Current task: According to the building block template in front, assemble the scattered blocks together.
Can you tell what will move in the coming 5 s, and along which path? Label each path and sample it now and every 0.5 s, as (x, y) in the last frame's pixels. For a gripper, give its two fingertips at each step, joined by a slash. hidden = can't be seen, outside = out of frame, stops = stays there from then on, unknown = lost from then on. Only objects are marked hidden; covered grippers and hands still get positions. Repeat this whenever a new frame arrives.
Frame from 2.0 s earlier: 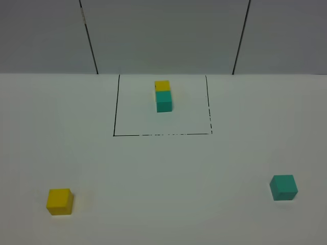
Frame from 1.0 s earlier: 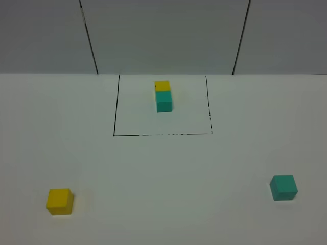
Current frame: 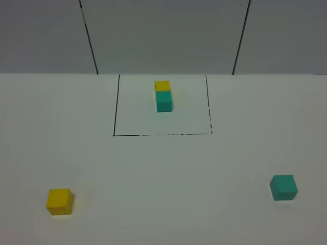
left gripper: outside outside outside outside (42, 200)/(3, 203) (63, 193)/(22, 197) (67, 199)/(27, 201) (71, 203)/(32, 206) (78, 207)/(40, 210) (77, 209)/(45, 211) (73, 210)/(48, 211)

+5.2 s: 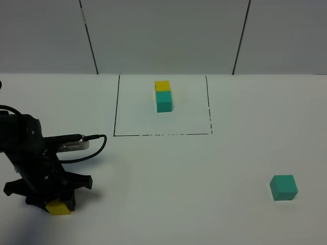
yellow cube: (59, 202) (64, 200) (92, 177) (140, 151) (155, 157) (158, 161) (164, 157) (167, 160) hidden hidden hidden
left gripper: (72, 210)/(49, 211) (76, 209)/(52, 208) (99, 187)/(82, 175) (141, 165)/(139, 148) (153, 173)/(157, 153) (154, 177)/(159, 157) (159, 172)/(165, 153) (163, 175)/(168, 155) (164, 178)/(169, 154) (165, 181)/(169, 152) (167, 180)/(171, 147)

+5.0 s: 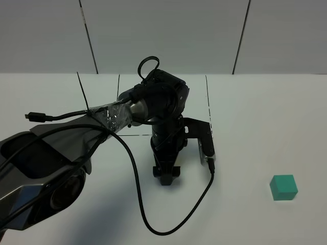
left gripper: (166, 184)/(170, 150) (176, 136)/(182, 118) (97, 81)/(106, 61) outside outside outside outside outside outside outside outside

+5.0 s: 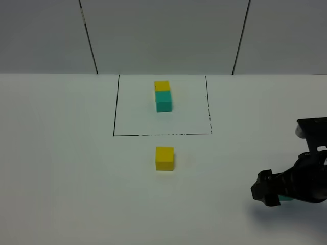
teal cube: (284, 187) (284, 187) (284, 187) (284, 187) (284, 187) (284, 187) (284, 187) (284, 187) (269, 181) (242, 169) (214, 158)
right gripper: (256, 198)/(287, 192) (256, 188)/(292, 179) (259, 194)/(296, 183) (257, 197)/(296, 186) (258, 196)/(298, 186) (258, 195)/(299, 186) (260, 200)/(302, 190) (269, 200)/(298, 190) (263, 196)/(279, 183) (242, 188)/(248, 171) (220, 180)/(218, 158)

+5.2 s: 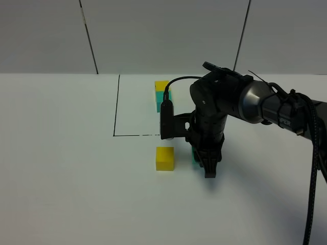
teal cube: (201, 152) (199, 155) (196, 157) (194, 160) (193, 159) (190, 158) (188, 160) (187, 160) stops
right gripper: (210, 177)/(203, 153) (207, 178)/(201, 154) (203, 179)/(198, 156) (201, 182)/(196, 158) (199, 182)/(195, 157) (196, 180)/(192, 157) (193, 181)/(190, 157) (192, 181)/(189, 158) stops

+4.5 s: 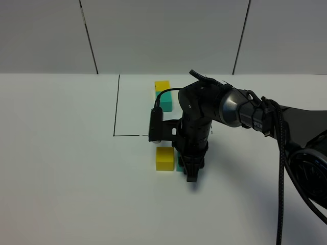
right gripper: (192, 181)/(188, 158) (191, 181)/(187, 157) (191, 181)/(187, 158) (192, 182)/(187, 158) (192, 182)/(187, 158) (190, 181)/(186, 157) (188, 181)/(184, 157) (187, 181)/(183, 156) (182, 181)/(183, 152) (177, 180)/(181, 148) (169, 174)/(175, 143)

